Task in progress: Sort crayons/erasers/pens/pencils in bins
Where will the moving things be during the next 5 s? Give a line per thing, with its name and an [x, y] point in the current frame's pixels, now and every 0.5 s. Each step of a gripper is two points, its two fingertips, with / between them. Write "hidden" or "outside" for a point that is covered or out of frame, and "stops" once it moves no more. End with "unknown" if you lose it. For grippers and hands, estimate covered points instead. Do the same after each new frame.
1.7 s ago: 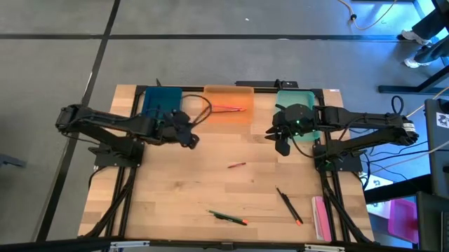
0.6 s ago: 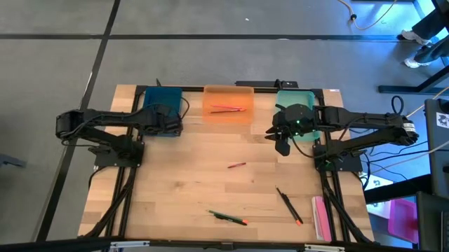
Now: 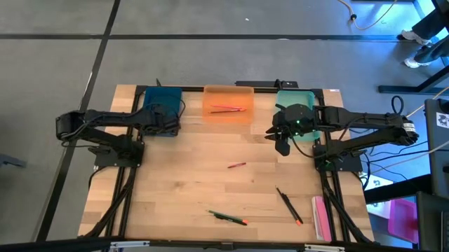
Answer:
red crayon: [237, 165] [237, 165] [237, 165] [237, 165] [237, 165] [237, 165] [239, 161] [248, 146] [257, 131] hidden hidden
robot's left gripper: [160, 125]/[163, 126] [164, 121]/[167, 122] [186, 120]/[188, 123] [192, 130]/[194, 134] stops
robot's right gripper: [265, 138]/[266, 133] [265, 138]/[266, 133] [253, 152]/[252, 147] [243, 161]/[242, 156] [242, 167]/[240, 162] [242, 166]/[241, 162] [242, 164]/[241, 163] [242, 159]/[242, 158] [261, 134]/[261, 133] [290, 120]/[291, 120] [292, 126]/[293, 125]

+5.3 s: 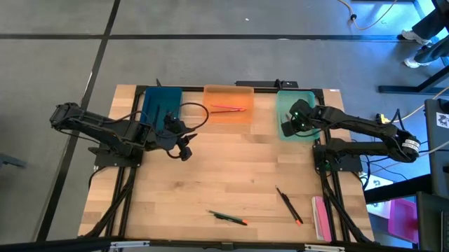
robot's left gripper: [195, 131]/[197, 134] [195, 131]/[197, 134] [195, 131]/[197, 134] [195, 131]/[197, 135] [197, 140]/[198, 144] [196, 148]/[197, 152] [200, 158]/[200, 162] [208, 181]/[208, 185] stops
robot's right gripper: [293, 126]/[294, 126] [292, 128]/[294, 127] [289, 126]/[291, 125] [285, 128]/[290, 126] [269, 144]/[270, 139] [262, 173]/[261, 167] [259, 198]/[256, 193] [260, 202]/[258, 196] [251, 212]/[248, 206] [247, 221]/[245, 215] [245, 223]/[243, 217]

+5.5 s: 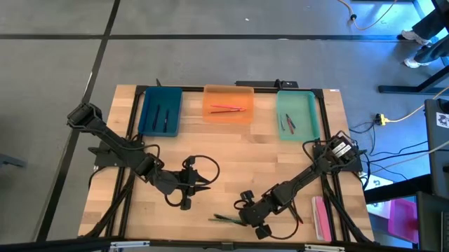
green pencil: [228, 220] [227, 216] [227, 215] [227, 214] [225, 203] [223, 184] [221, 165] [223, 124] [225, 97] [228, 97] [228, 100]
robot's left gripper: [210, 183]/[210, 188] [210, 183]/[210, 188] [210, 183]/[210, 188] [210, 183]/[210, 188] [210, 183]/[210, 188] [210, 183]/[210, 188] [205, 181]/[204, 185] [192, 158]/[193, 162] [192, 125]/[194, 129] [187, 105]/[190, 108] [187, 104]/[190, 107]
robot's right gripper: [245, 222]/[243, 217] [245, 219]/[243, 214] [244, 215]/[242, 209] [244, 210]/[244, 208] [243, 208]/[243, 207] [239, 197]/[239, 195] [232, 176]/[232, 174] [232, 128]/[232, 126] [241, 97]/[241, 95] [243, 99]/[243, 97] [243, 102]/[243, 100]

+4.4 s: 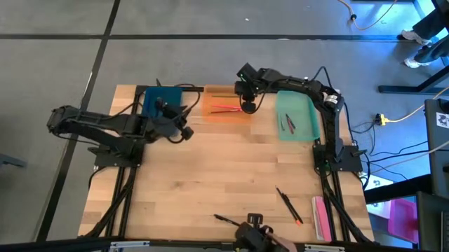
robot's left gripper: [188, 107]/[191, 110] [187, 104]/[190, 106] [187, 104]/[190, 107] [187, 105]/[190, 108] [193, 117]/[196, 120] [196, 135]/[197, 139] [195, 143]/[196, 147] [195, 150]/[195, 154] [195, 160]/[195, 165] stops
robot's right gripper: [243, 98]/[244, 97] [243, 102]/[243, 100] [244, 101]/[244, 96] [244, 98]/[245, 93] [255, 113]/[256, 108] [273, 148]/[276, 143] [282, 178]/[287, 174] [284, 203]/[289, 199] [291, 219]/[296, 215] [294, 225]/[300, 221] [294, 226]/[299, 222]

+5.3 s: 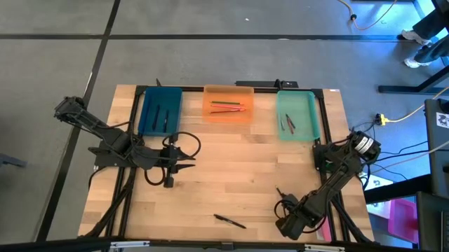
black pencil with orange eraser: [288, 206] [287, 206] [287, 206] [287, 207] [272, 199] [256, 166] [243, 119] [237, 108] [233, 105] [231, 103] [230, 103]
robot's left gripper: [196, 160]/[195, 165] [196, 160]/[195, 165] [195, 160]/[195, 165] [195, 160]/[195, 164] [195, 160]/[195, 164] [195, 159]/[195, 164] [196, 139]/[197, 143] [196, 120]/[198, 123] [195, 113]/[197, 117] stops
robot's right gripper: [293, 224]/[299, 220] [294, 222]/[299, 218] [299, 222]/[303, 219] [298, 220]/[299, 220] [282, 218]/[283, 217] [265, 188]/[266, 187] [253, 132]/[253, 130] [247, 102]/[247, 101] [244, 108]/[244, 106] stops

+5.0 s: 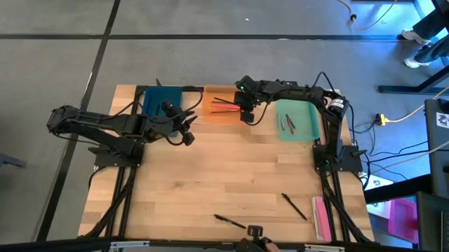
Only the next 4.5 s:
robot's left gripper: [195, 113]/[197, 116] [195, 113]/[197, 116] [195, 113]/[197, 116] [198, 126]/[200, 129] [198, 146]/[198, 150] [196, 154]/[197, 158] stops
robot's right gripper: [241, 107]/[241, 106] [241, 108]/[241, 106] [241, 107]/[242, 103] [258, 128]/[259, 122] [273, 170]/[275, 164] [279, 191]/[282, 186] [281, 196]/[285, 192] [284, 201]/[288, 196] stops

